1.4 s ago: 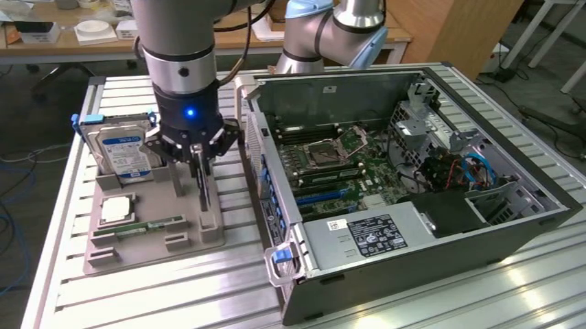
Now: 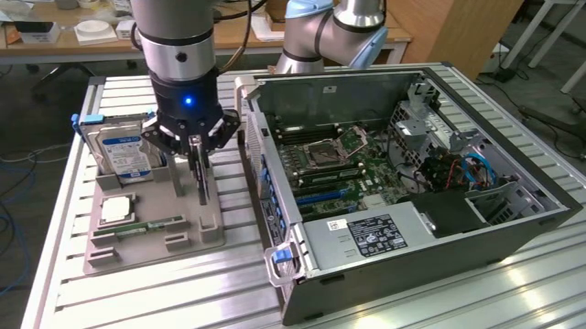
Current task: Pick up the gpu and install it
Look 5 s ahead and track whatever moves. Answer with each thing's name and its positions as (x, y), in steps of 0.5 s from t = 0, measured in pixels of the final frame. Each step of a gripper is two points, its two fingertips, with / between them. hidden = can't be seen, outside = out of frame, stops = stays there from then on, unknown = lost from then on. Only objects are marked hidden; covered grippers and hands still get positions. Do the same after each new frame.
graphics card: (200, 168) (199, 166) (199, 164) (198, 160) (197, 156) (196, 152) (195, 148) (195, 142) (193, 135) (191, 128) (190, 120)
gripper: (205, 165)/(194, 167) (205, 163)/(194, 165) (204, 161)/(194, 163) (204, 158)/(193, 160) (203, 155)/(192, 156) (203, 151)/(192, 153) (202, 147)/(191, 149) (201, 142)/(190, 143) (200, 135)/(188, 137) (198, 129)/(186, 130) (197, 122)/(185, 123)

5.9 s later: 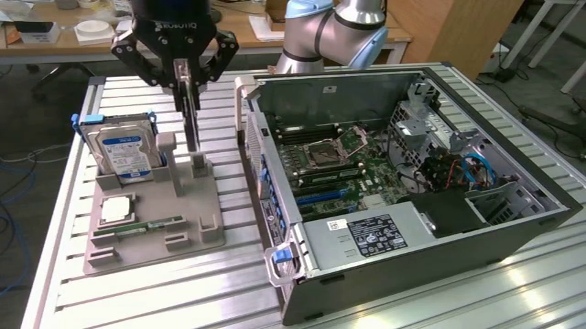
graphics card: (188, 106) (187, 103) (187, 100) (186, 97) (191, 95) (203, 95) (222, 93) (241, 92) (260, 91) (274, 90) (286, 89)
gripper: (194, 109)/(182, 111) (193, 103)/(180, 104) (193, 98)/(179, 100) (193, 100)/(179, 101) (194, 99)/(181, 101) (207, 98)/(194, 100) (225, 97)/(212, 98) (241, 96)/(229, 97) (258, 95)/(246, 96) (273, 94)/(261, 95) (284, 93)/(273, 94)

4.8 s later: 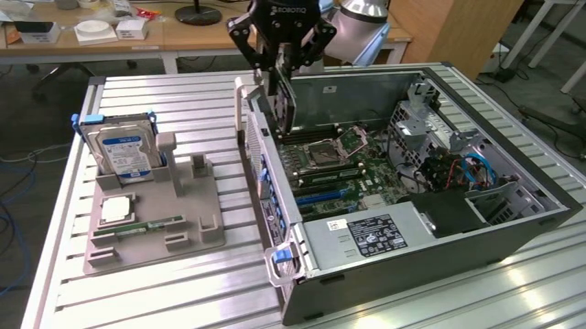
graphics card: (282, 90) (292, 89) (303, 89) (316, 88) (330, 87) (342, 87) (353, 86) (356, 87) stops
gripper: (280, 93)/(269, 94) (288, 93)/(277, 94) (298, 93)/(287, 94) (313, 93)/(302, 94) (327, 92)/(317, 93) (340, 91)/(330, 92) (352, 90)/(342, 91) (360, 90)/(350, 91) stops

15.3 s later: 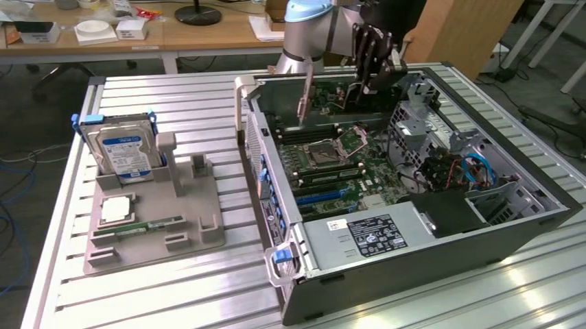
graphics card: (353, 97) (353, 99) (353, 102) (352, 105) (351, 108) (349, 110) (348, 112) (347, 114) (346, 116) stops
gripper: (357, 97)/(361, 104) (358, 99)/(362, 106) (357, 102)/(361, 109) (356, 106)/(360, 112) (356, 109)/(359, 115) (355, 111)/(358, 117) (353, 112)/(357, 119) (351, 114)/(354, 121) stops

